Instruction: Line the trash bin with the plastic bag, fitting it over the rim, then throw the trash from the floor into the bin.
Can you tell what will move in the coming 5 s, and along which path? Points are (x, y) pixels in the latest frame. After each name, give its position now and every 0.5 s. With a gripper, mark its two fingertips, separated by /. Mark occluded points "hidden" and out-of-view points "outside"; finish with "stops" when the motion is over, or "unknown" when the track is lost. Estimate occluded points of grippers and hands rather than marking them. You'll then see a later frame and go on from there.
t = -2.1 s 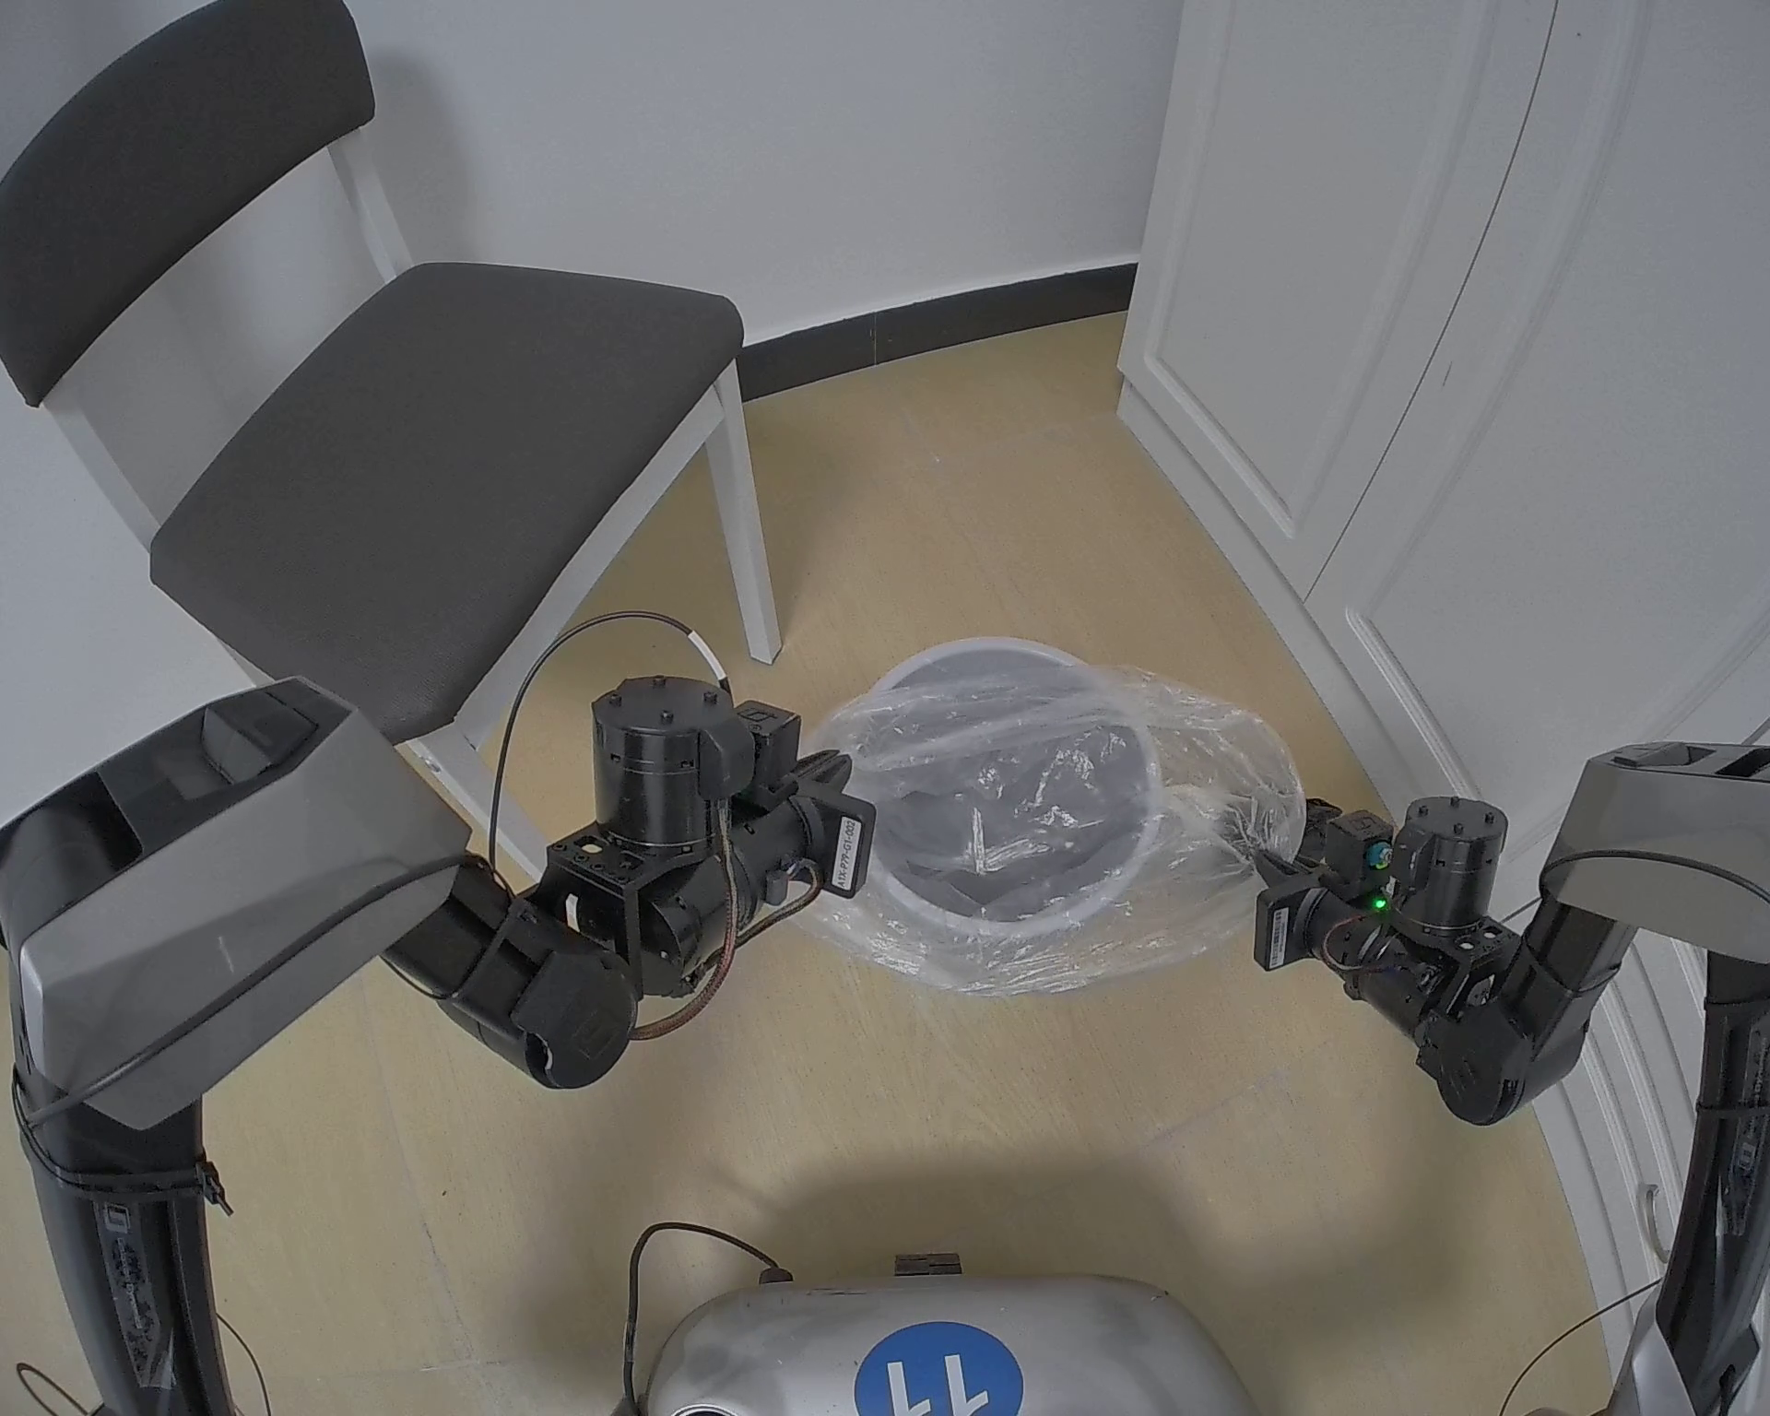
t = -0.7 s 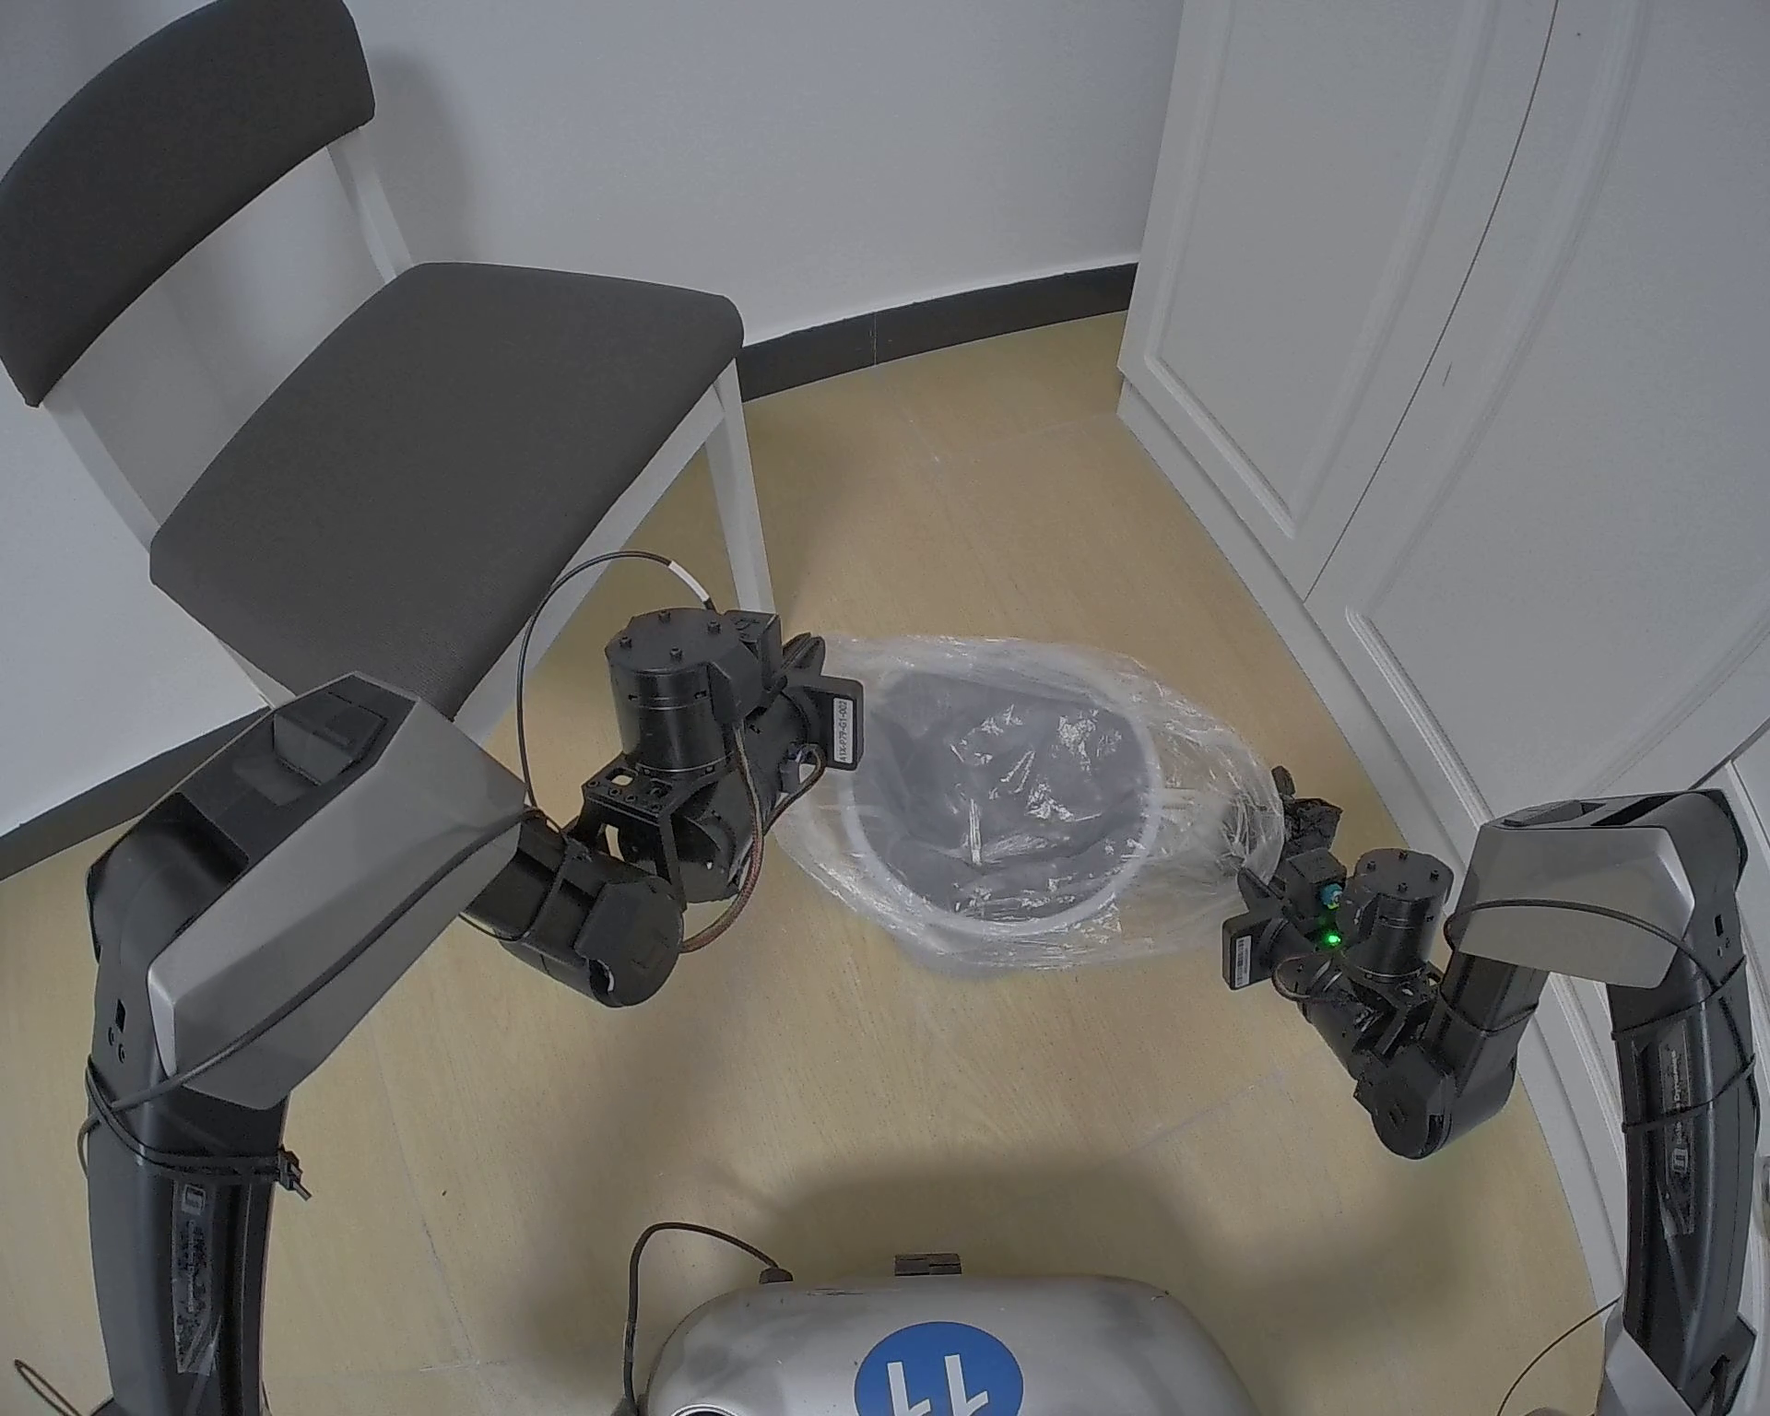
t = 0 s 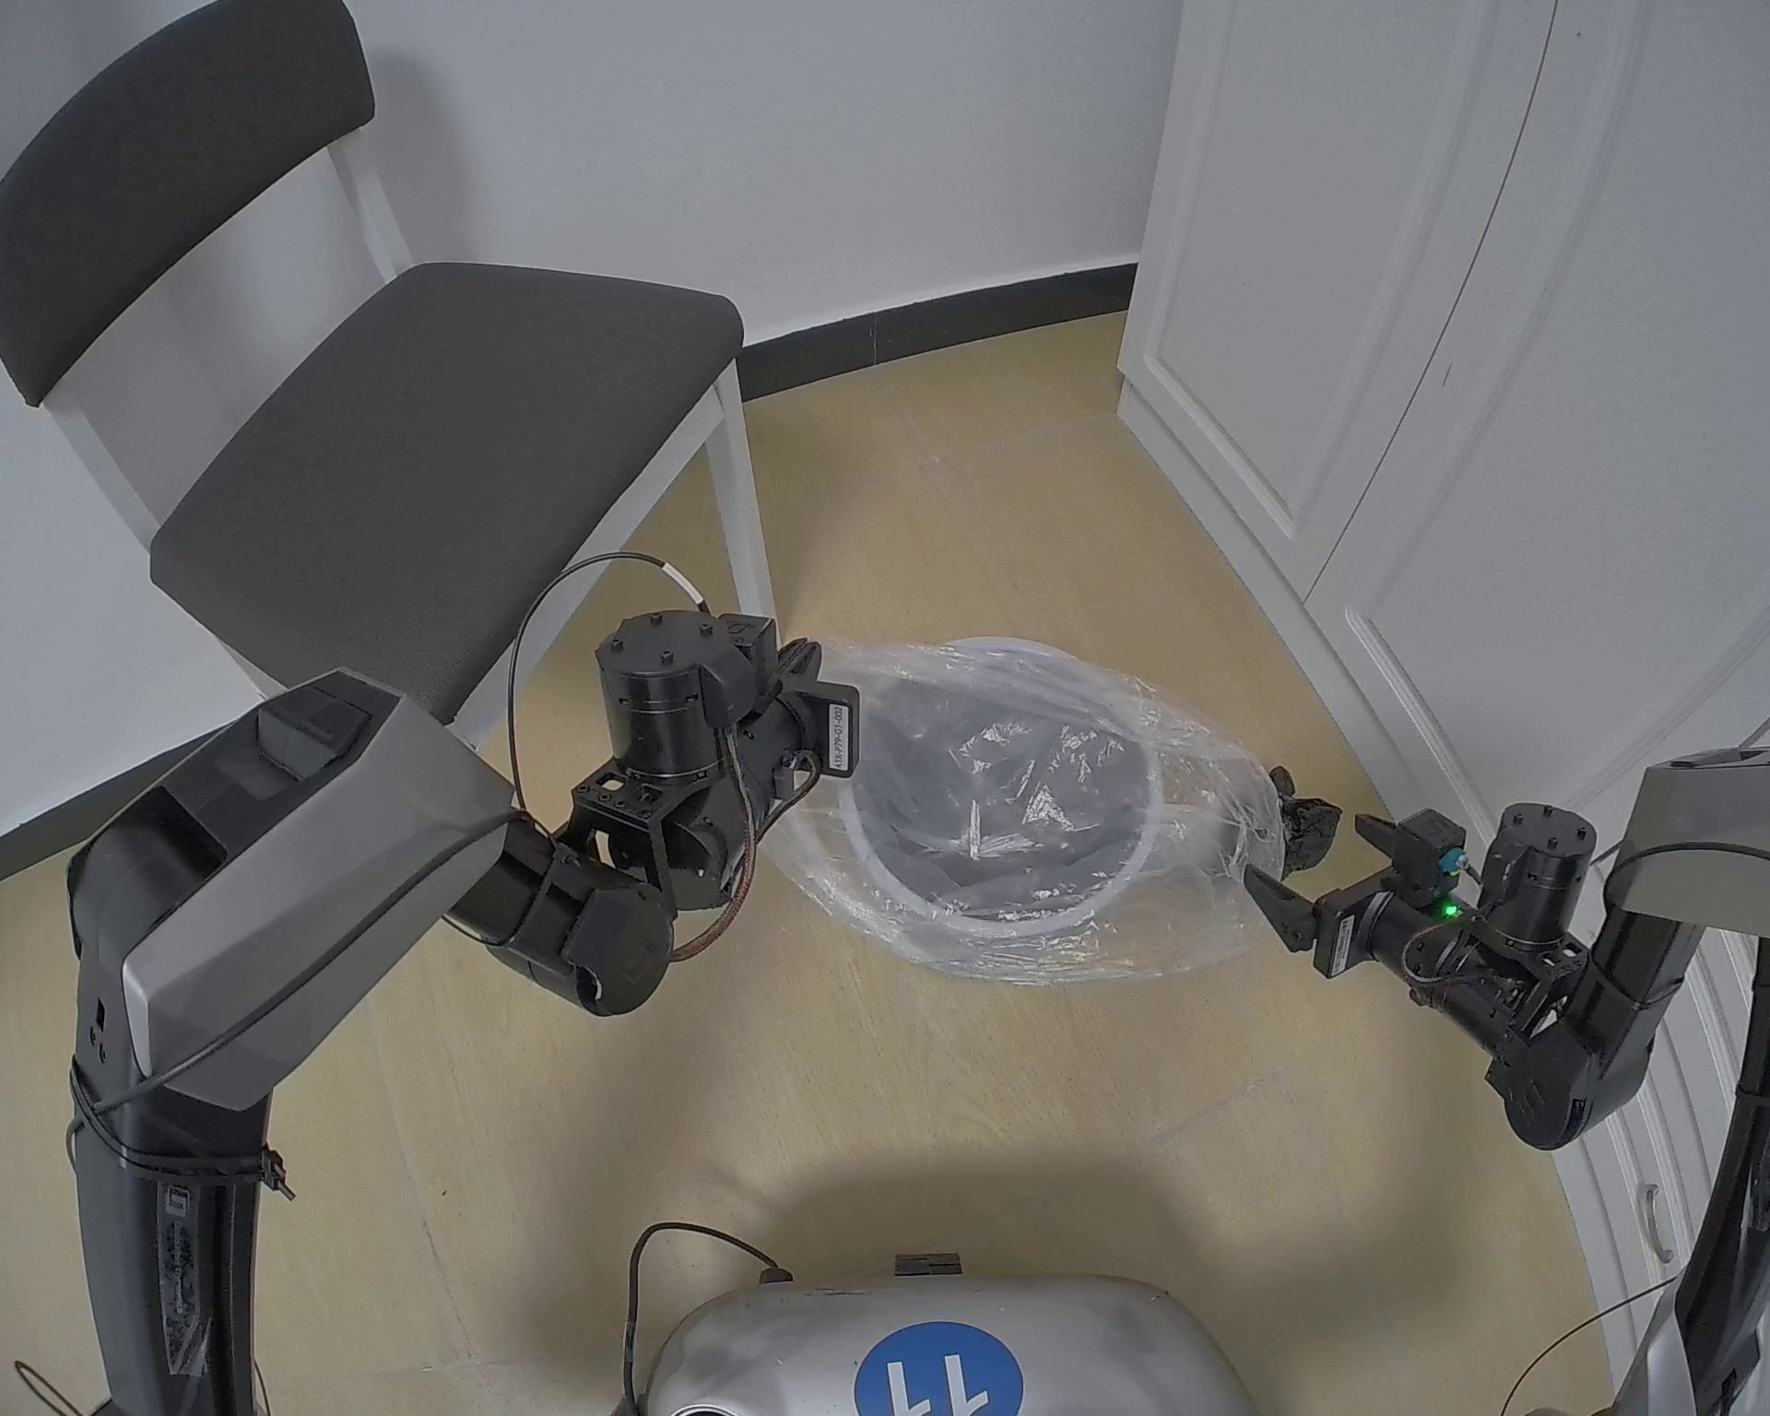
clear plastic bag: (1021, 810) (1019, 812) (1016, 813) (1013, 813) (1012, 813) (1012, 813) (1014, 789) (1015, 771) stops
robot's left gripper: (805, 656)/(813, 657) (743, 664)/(866, 692) (705, 662)/(840, 724) (680, 614)/(821, 682) (673, 600)/(816, 667) (672, 598)/(815, 664) (671, 601)/(813, 667) (674, 602)/(816, 671) (675, 607)/(815, 678) (678, 612)/(818, 683) (682, 621)/(821, 692)
robot's right gripper: (1252, 872)/(1357, 824) (1271, 849)/(1401, 790) (1205, 812)/(1331, 711) (1133, 754)/(1228, 634) (1074, 737)/(1165, 629) (1030, 732)/(1120, 631) (1079, 621)/(1087, 614) (1069, 522)/(1076, 520) (1037, 577)/(1043, 575) (1010, 577)/(1068, 559) (988, 617)/(1112, 573)

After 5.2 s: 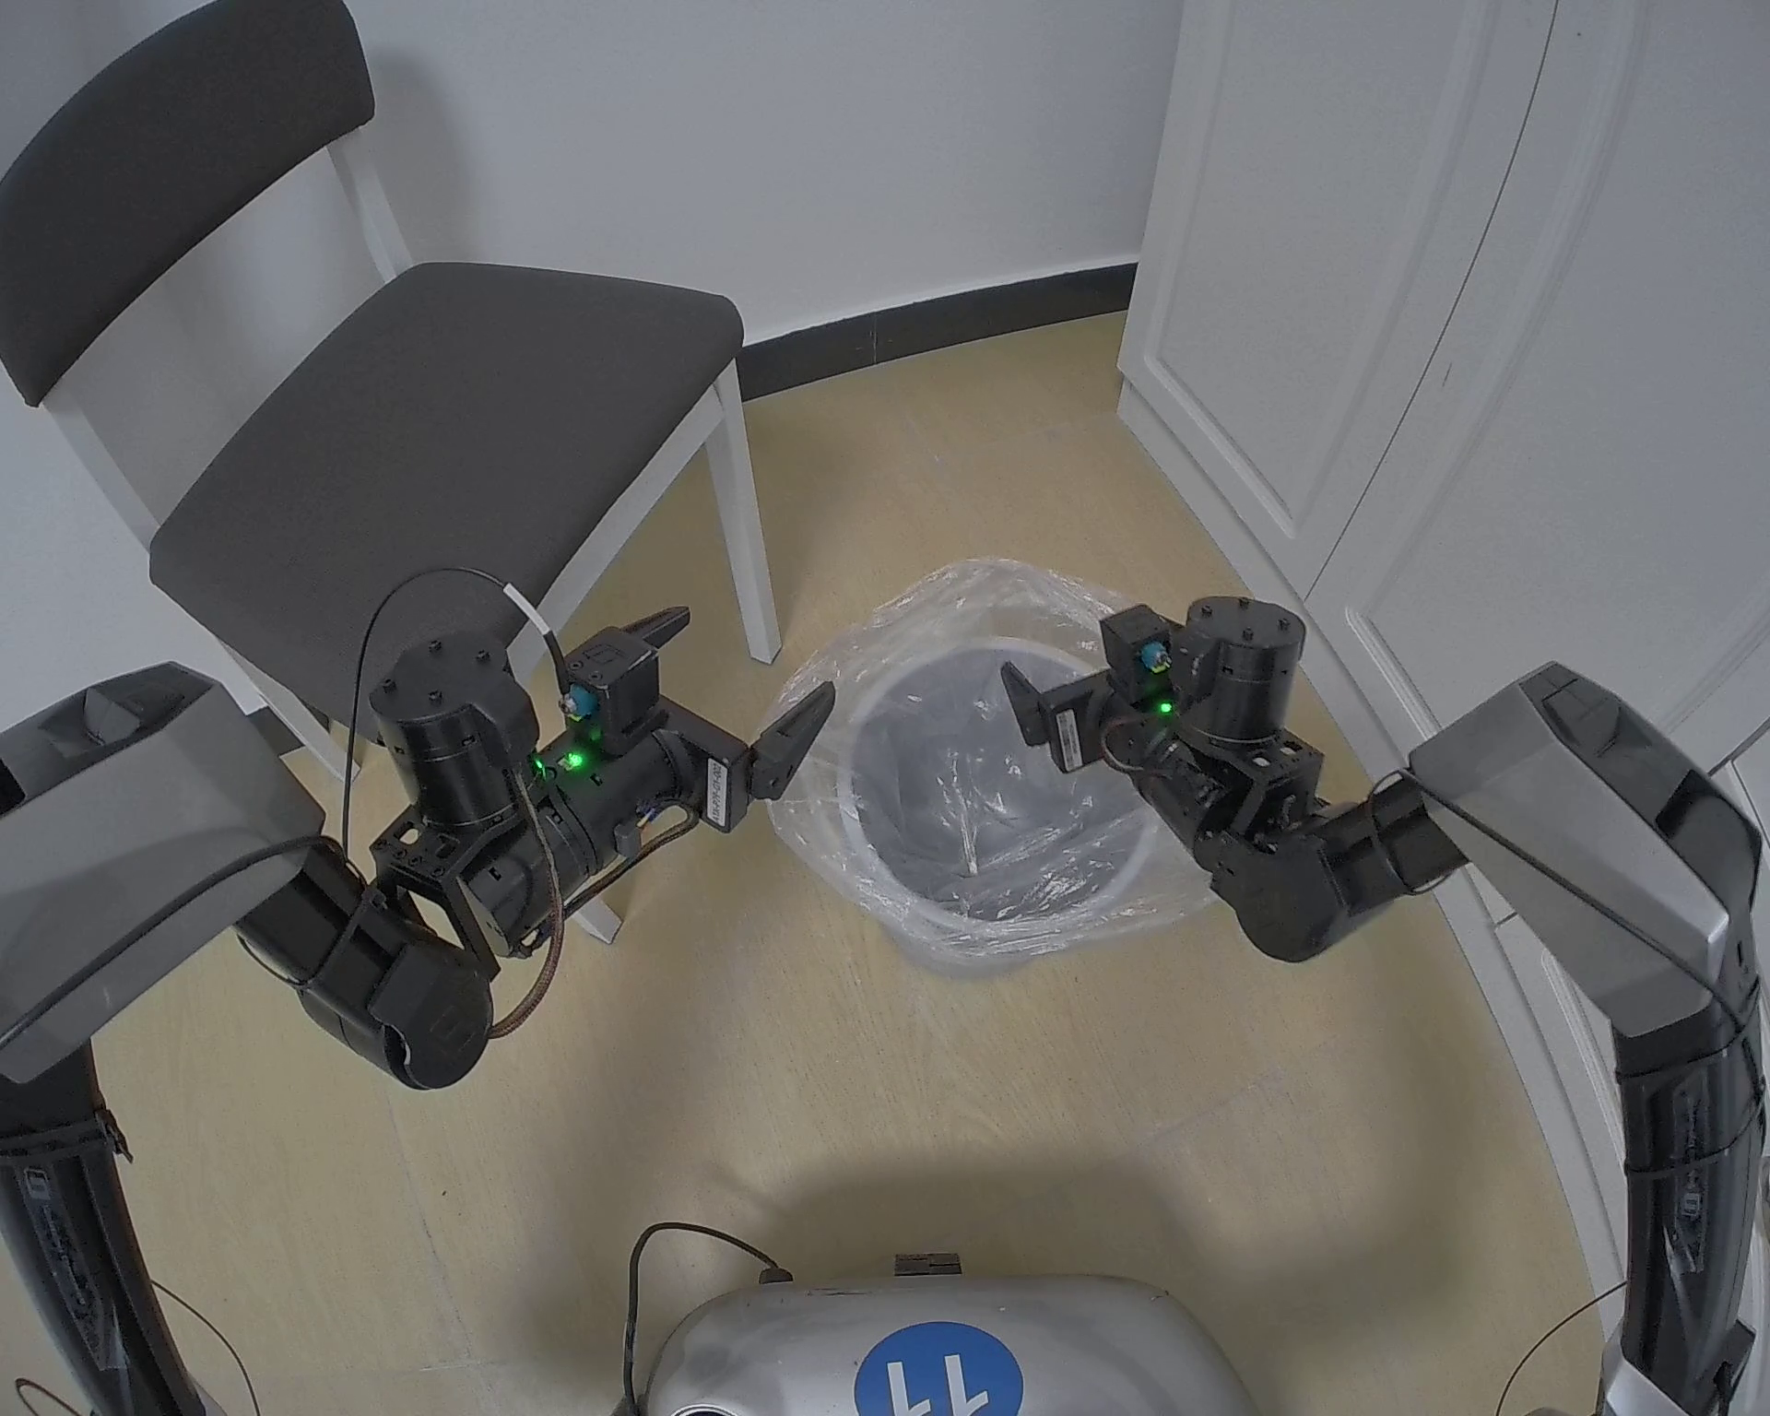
robot's left gripper: (687, 625)/(825, 697) (710, 636)/(849, 691) (711, 649)/(847, 683) (711, 661)/(844, 696) (709, 671)/(836, 703) (695, 674)/(819, 690) (697, 670)/(821, 684) (698, 669)/(823, 684) (703, 653)/(827, 664) stops
robot's right gripper: (1015, 669)/(1141, 621) (1125, 680)/(1254, 680) (1198, 672)/(1316, 690) (1198, 685)/(1310, 708) (1193, 641)/(1292, 687) (1180, 634)/(1270, 688) (1189, 696)/(1298, 722) (1190, 702)/(1295, 729) (1160, 666)/(1255, 708) (1157, 658)/(1243, 710) (1152, 675)/(1232, 727)

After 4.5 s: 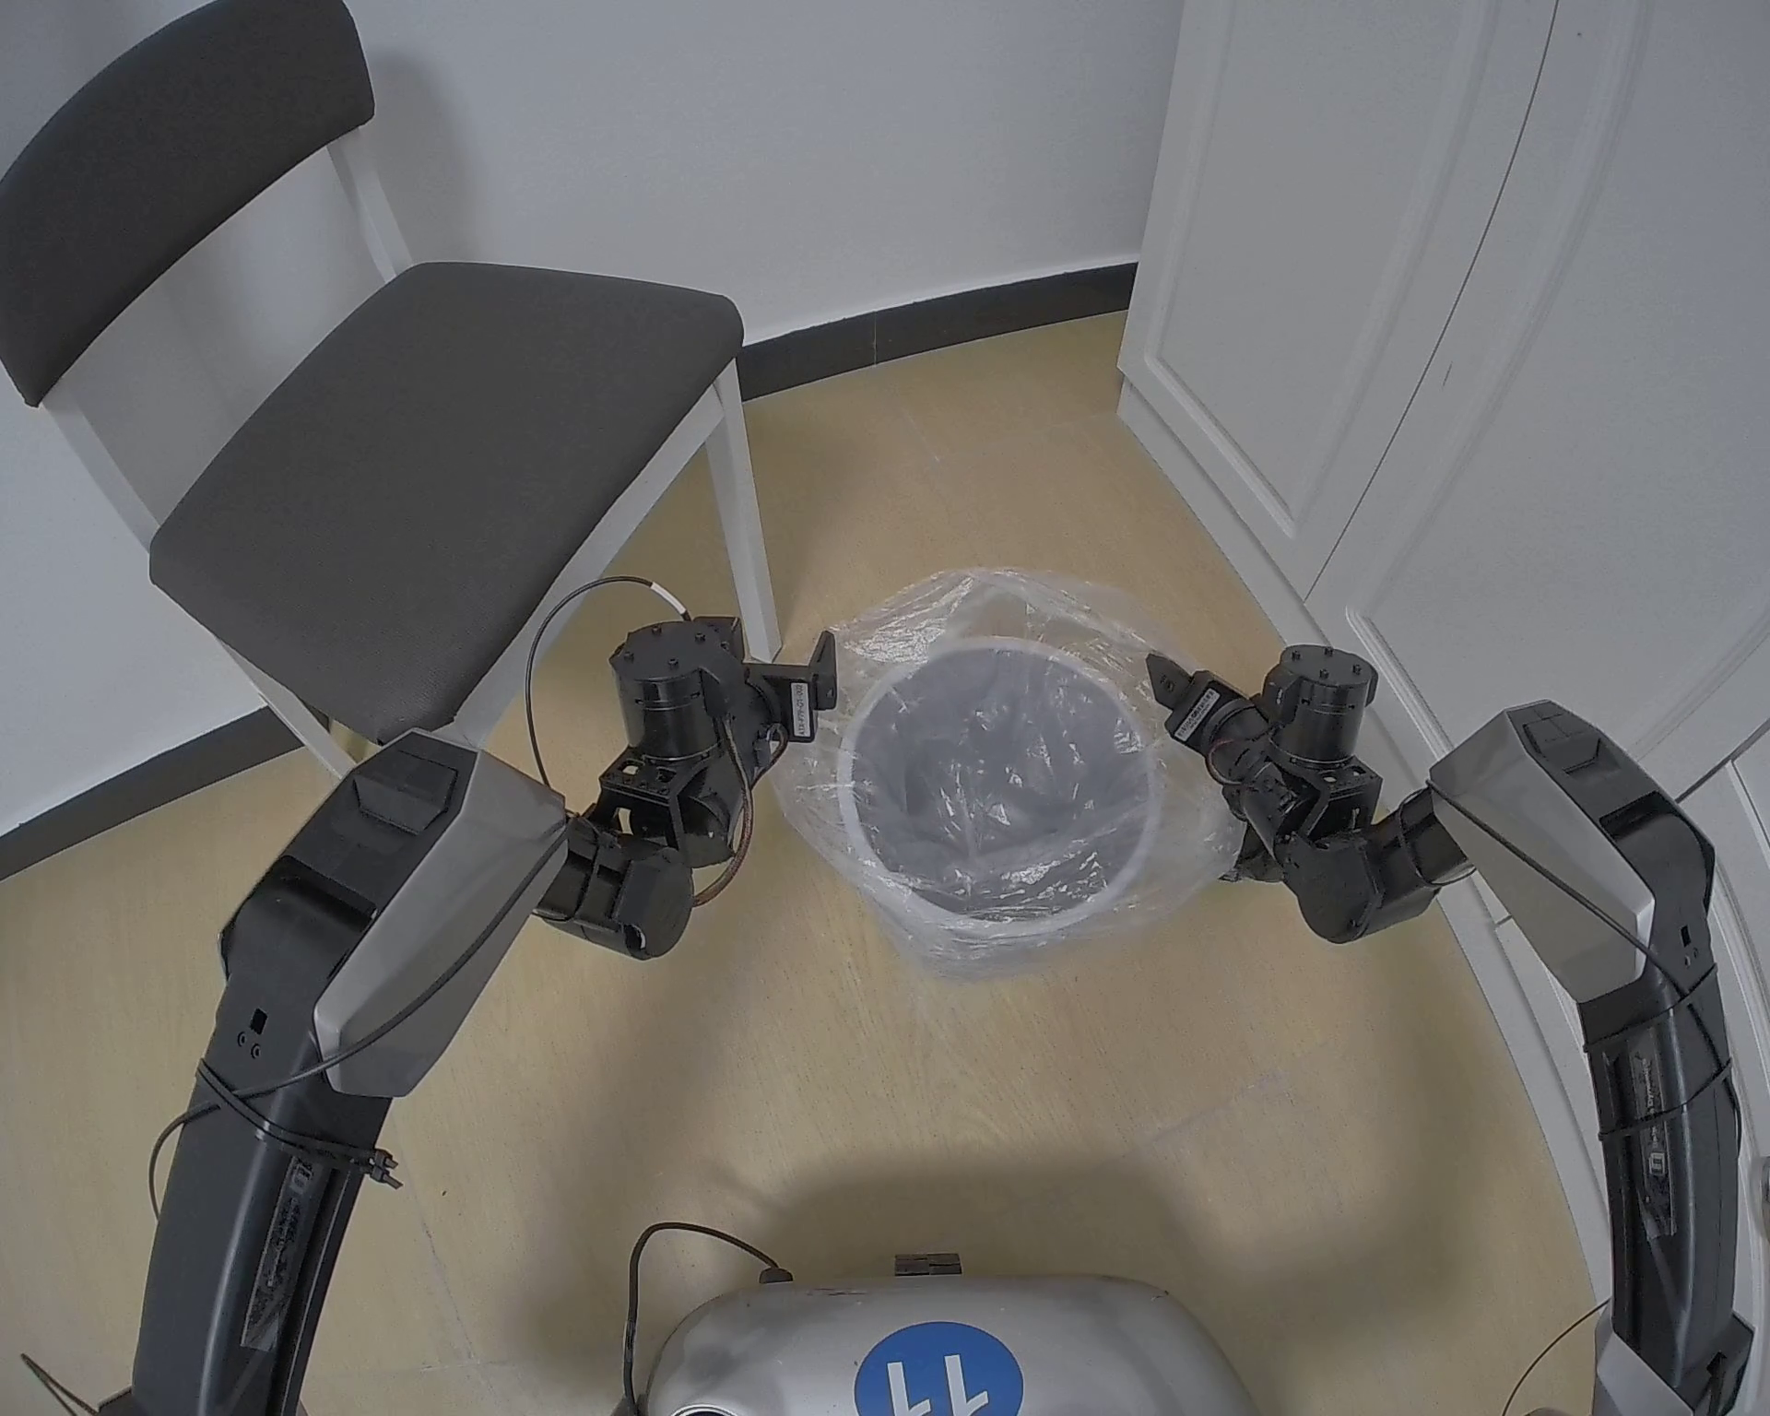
clear plastic bag: (1004, 772) (1001, 783) (996, 816) (998, 811) (998, 810) (998, 817) stops
robot's left gripper: (700, 641)/(823, 646) (700, 652)/(821, 655) (688, 684)/(804, 688) (663, 692)/(782, 698) (665, 719)/(789, 744) (667, 753)/(788, 790) (709, 812)/(824, 853) (706, 820)/(818, 858) (668, 761)/(785, 796) (665, 722)/(788, 756) (682, 724)/(807, 760)
robot's right gripper: (1157, 658)/(1243, 710) (1152, 675)/(1232, 727) (1145, 711)/(1224, 761) (1160, 696)/(1244, 742) (1186, 766)/(1284, 796) (1181, 798)/(1280, 822) (1169, 848)/(1263, 870) (1168, 873)/(1260, 895) (1162, 813)/(1261, 835) (1156, 785)/(1259, 805) (1113, 828)/(1217, 843)

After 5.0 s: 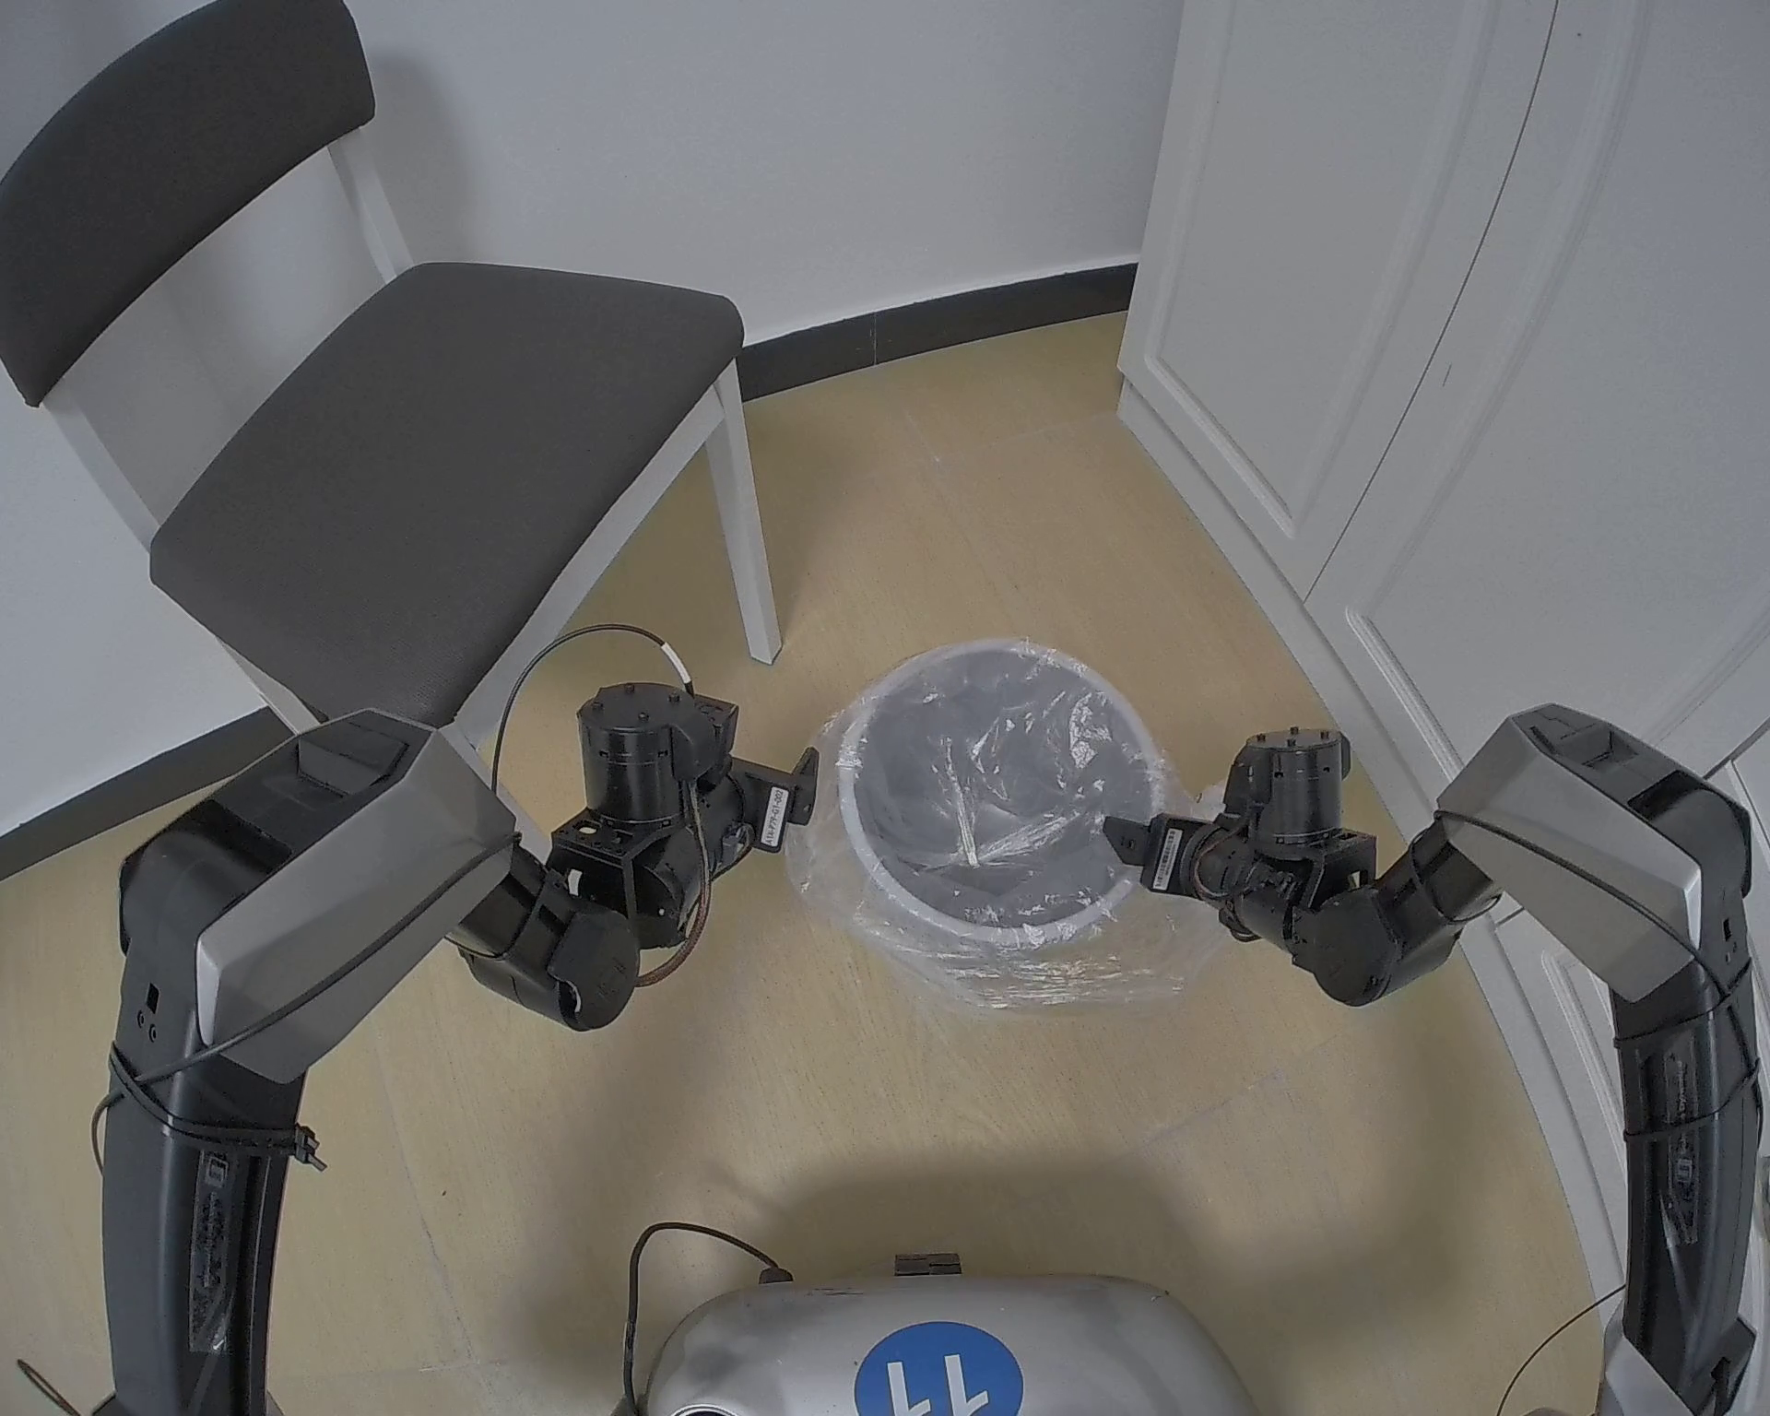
robot's right gripper: (1113, 828)/(1217, 843) (1099, 839)/(1205, 851) (1103, 785)/(1215, 797) (1115, 785)/(1216, 806) (1058, 862)/(1164, 873) (1100, 798)/(1207, 815) (1132, 774)/(1238, 789) (1108, 816)/(1211, 829) (1146, 785)/(1258, 787) (1208, 911)/(1316, 846) (1168, 1021)/(1267, 946)

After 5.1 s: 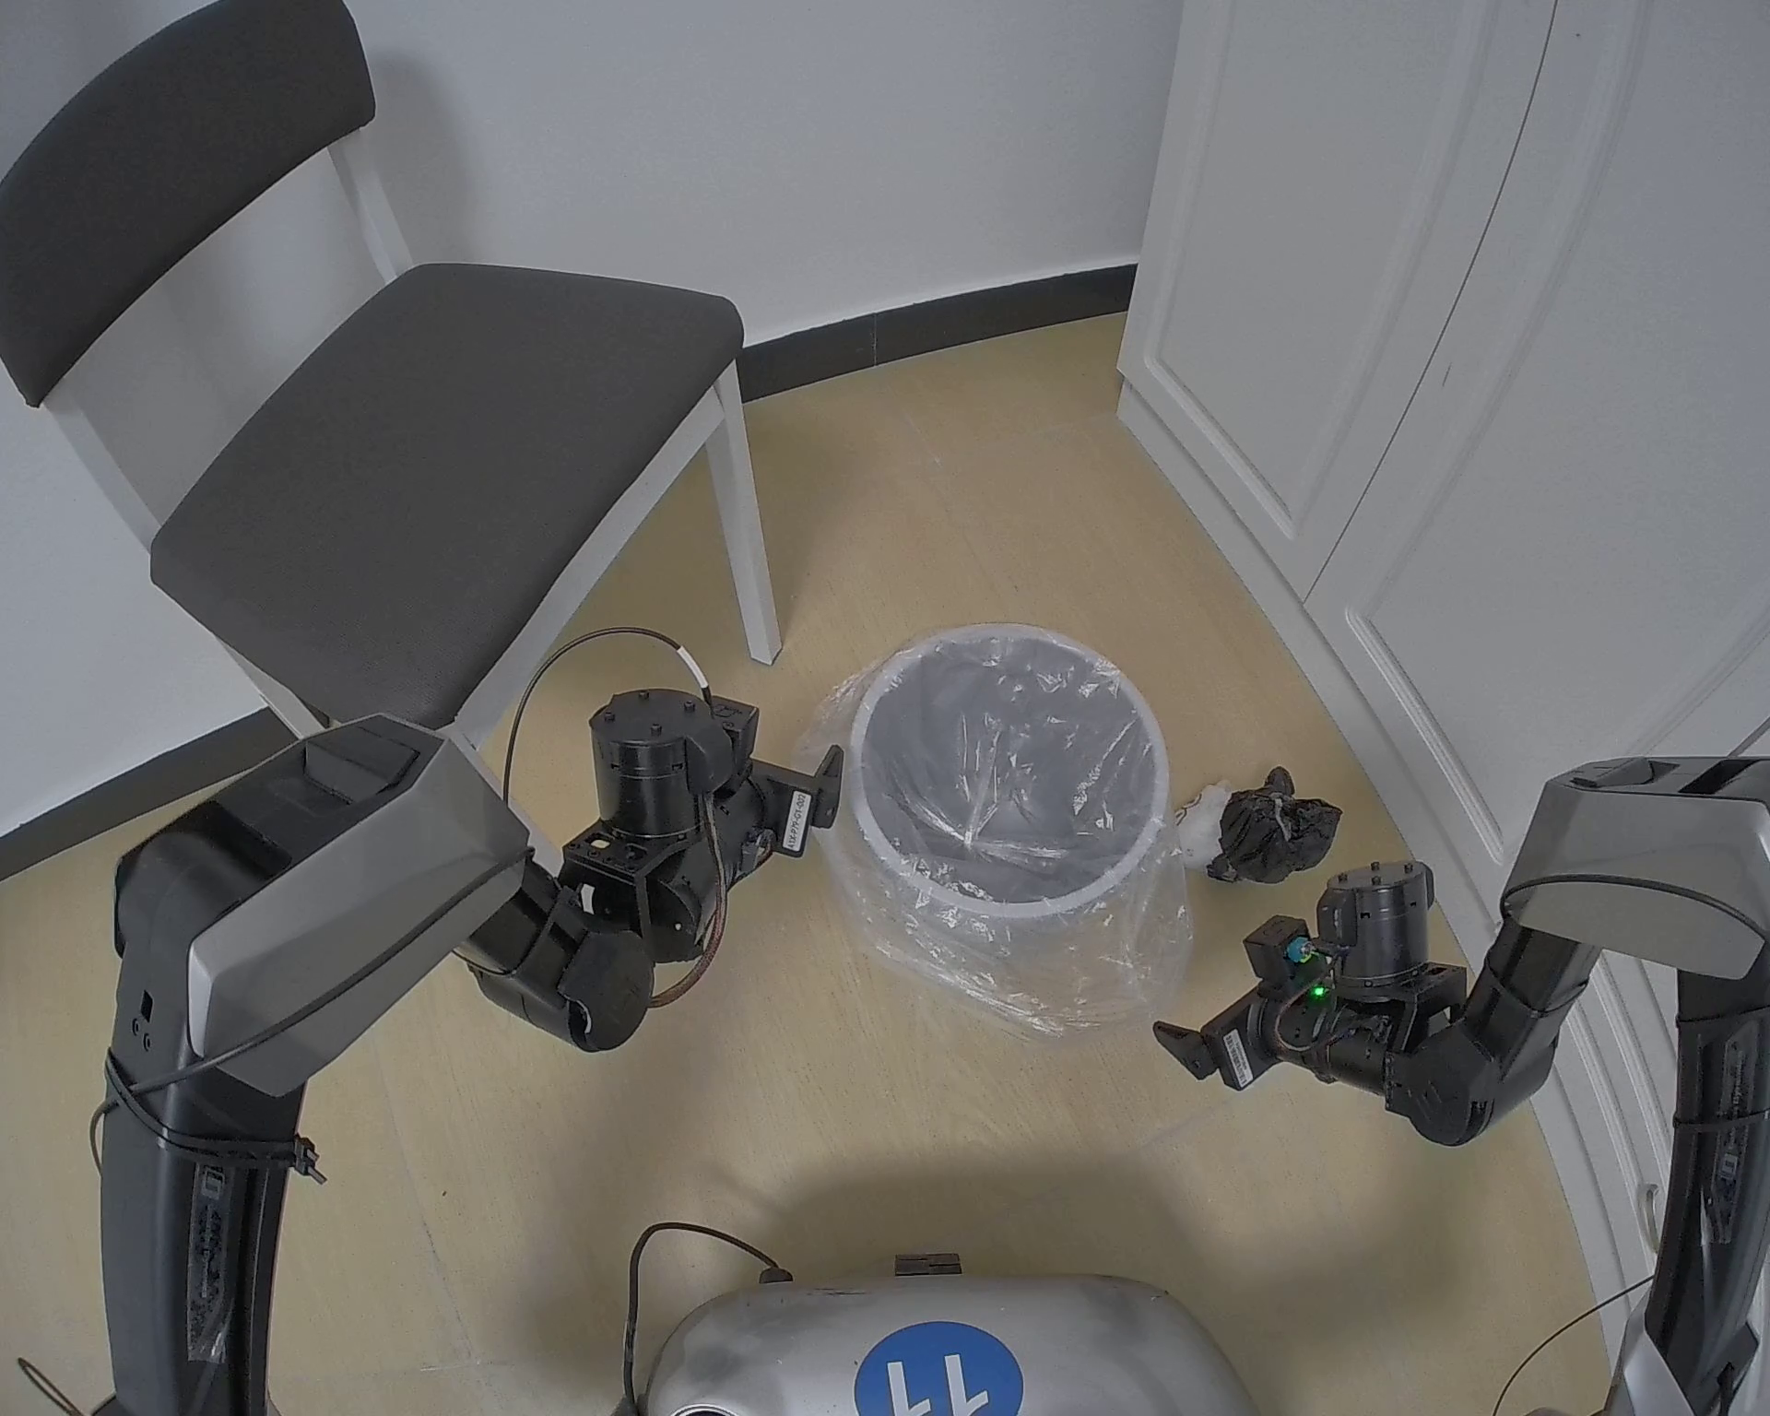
clear plastic bag: (1001, 830) (1001, 820) (1001, 809) (1001, 799) (1001, 798) (1005, 796) (1012, 792) (1007, 793) (997, 799) stops
robot's left gripper: (703, 721)/(832, 759) (703, 719)/(832, 757) (703, 707)/(833, 743) (686, 710)/(812, 752) (703, 775)/(820, 819) (724, 809)/(837, 850) (728, 817)/(840, 857) (729, 814)/(842, 854) (733, 812)/(847, 853) (730, 804)/(845, 844) (728, 797)/(843, 838)
robot's right gripper: (1164, 1027)/(1261, 954) (1147, 991)/(1248, 939) (1113, 897)/(1220, 878) (1114, 915)/(1221, 892) (1128, 893)/(1237, 868) (1157, 908)/(1265, 870) (1234, 878)/(1339, 835) (1179, 858)/(1282, 829) (1115, 914)/(1212, 910) (1160, 903)/(1262, 894) (1236, 841)/(1340, 827)

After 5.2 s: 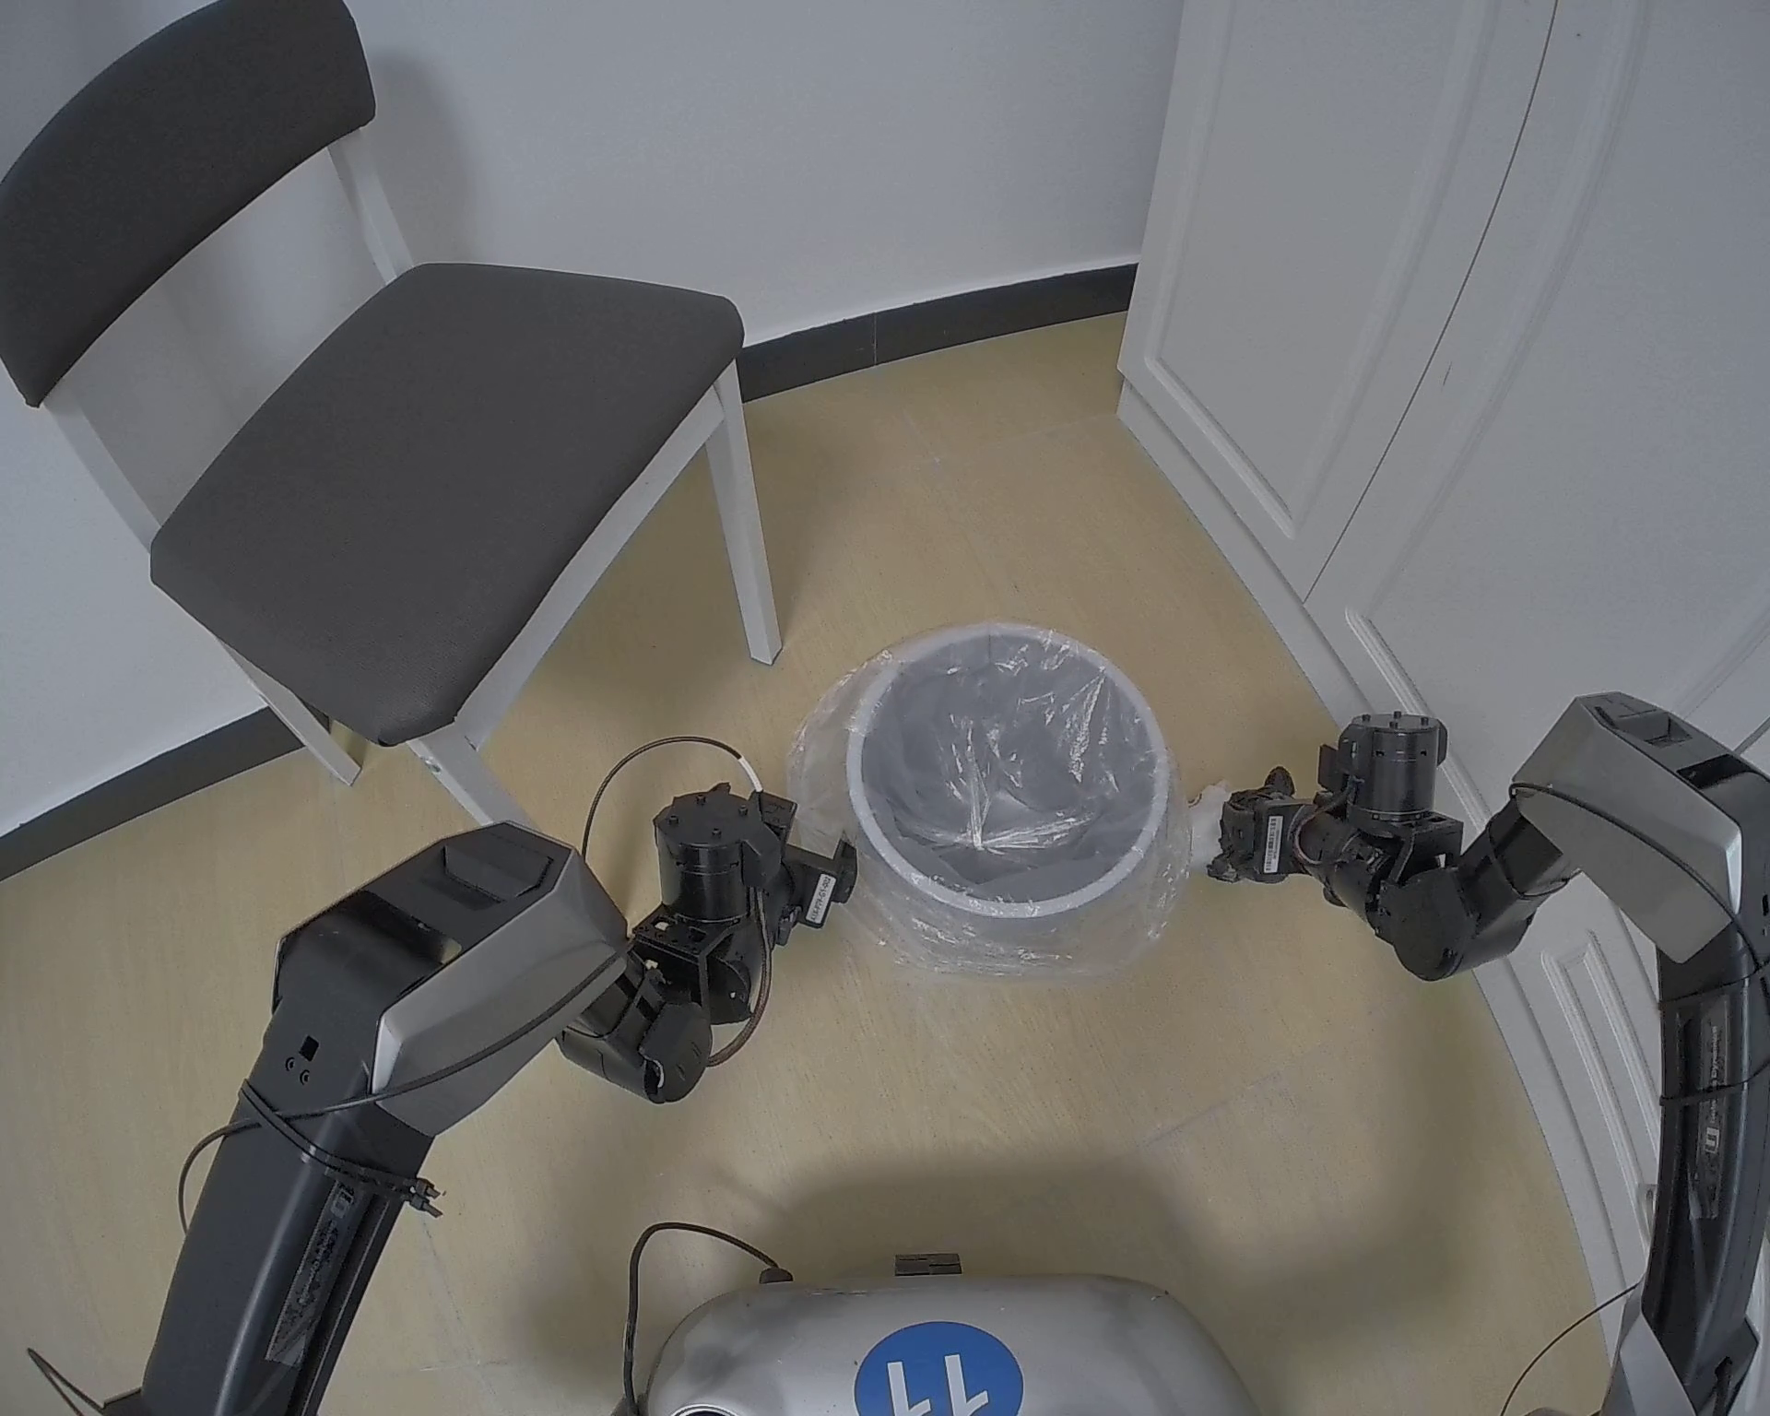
robot's right gripper: (1233, 808)/(1337, 802) (1190, 827)/(1290, 845) (1125, 852)/(1219, 883) (1142, 844)/(1237, 872) (1176, 818)/(1276, 840) (1218, 833)/(1325, 831) (1219, 839)/(1321, 832) (1195, 832)/(1293, 835) (1193, 826)/(1285, 837) (1195, 837)/(1284, 854) (1237, 852)/(1244, 853)

